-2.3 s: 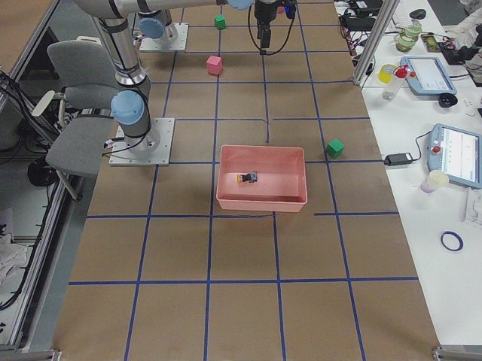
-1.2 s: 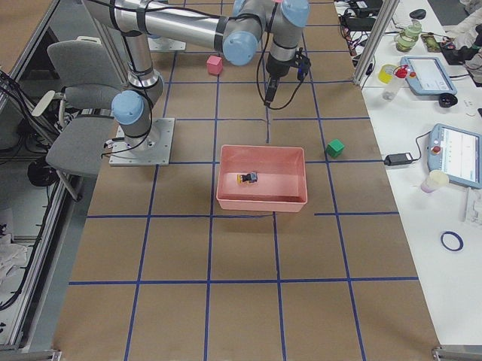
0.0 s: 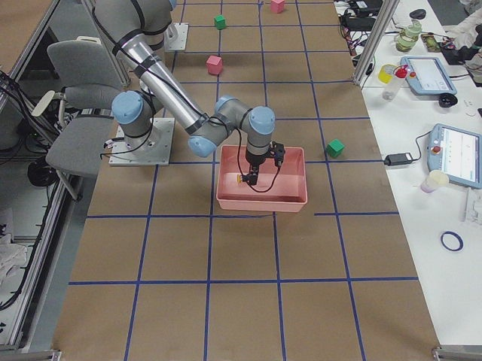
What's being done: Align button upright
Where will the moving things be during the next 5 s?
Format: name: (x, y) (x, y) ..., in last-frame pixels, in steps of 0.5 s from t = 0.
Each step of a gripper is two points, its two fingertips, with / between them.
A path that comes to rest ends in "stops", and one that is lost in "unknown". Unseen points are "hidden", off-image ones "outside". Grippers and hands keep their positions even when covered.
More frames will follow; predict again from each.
yellow-capped black push button: (247, 178) (247, 178) (247, 178) (247, 178) (247, 178) (247, 178) (247, 178) (247, 178) (247, 179) (256, 155) (265, 130)
robot's right gripper: (253, 166)/(252, 184) (254, 166)/(254, 184) (255, 165)/(256, 184) (257, 165)/(259, 184) (255, 167)/(257, 185) (254, 167)/(256, 186) (251, 168)/(253, 187) (249, 168)/(251, 186) (247, 174)/(248, 186) (250, 176)/(251, 185) (268, 154)/(269, 163)

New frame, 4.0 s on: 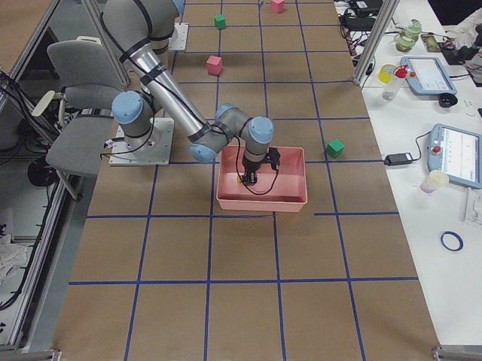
yellow-capped black push button: (247, 179) (256, 155) (265, 130) (274, 106) (269, 94) (263, 82) (258, 71) (256, 72) (255, 75) stops
robot's right gripper: (247, 174)/(248, 186) (250, 176)/(251, 185) (268, 154)/(269, 163) (275, 104)/(277, 112) (266, 63)/(268, 69) (261, 63)/(262, 69) (257, 68)/(258, 75) (255, 71)/(256, 77) stops

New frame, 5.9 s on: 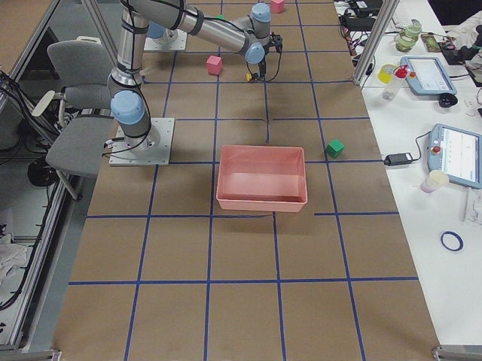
robot's left gripper: outside outside outside (250, 16)/(252, 26) (246, 38)/(252, 48) (248, 56)/(254, 66) (249, 65)/(254, 75) (252, 72)/(256, 82) (251, 73)/(253, 84) (250, 71)/(252, 81) (252, 73)/(253, 79)
robot's right gripper: (260, 63)/(262, 76) (267, 63)/(268, 77) (276, 52)/(276, 66) (279, 42)/(278, 57) stops

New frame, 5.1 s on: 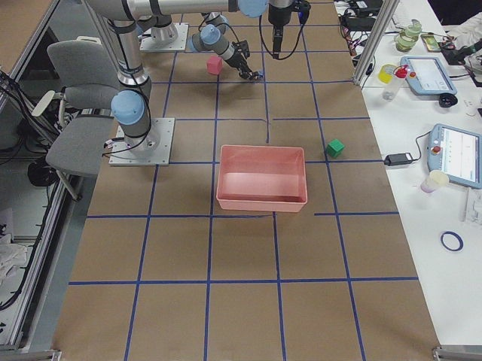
yellow-capped black push button: (255, 76) (257, 68) (260, 60) (261, 62) (261, 67) (261, 71) (263, 74) stops
robot's left gripper: (252, 73)/(253, 78) (260, 63)/(262, 68) (260, 56)/(263, 61) (254, 62)/(261, 65) (257, 66)/(263, 68) (259, 69)/(266, 71) (260, 71)/(267, 73) (260, 71)/(269, 73) (267, 57)/(283, 58) (266, 30)/(276, 35) (262, 6)/(263, 15)

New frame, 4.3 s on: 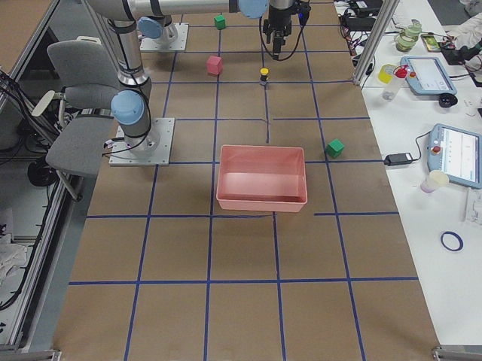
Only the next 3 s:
robot's left gripper: (269, 43)/(283, 45) (263, 15)/(267, 23) outside/(259, 4) outside stops

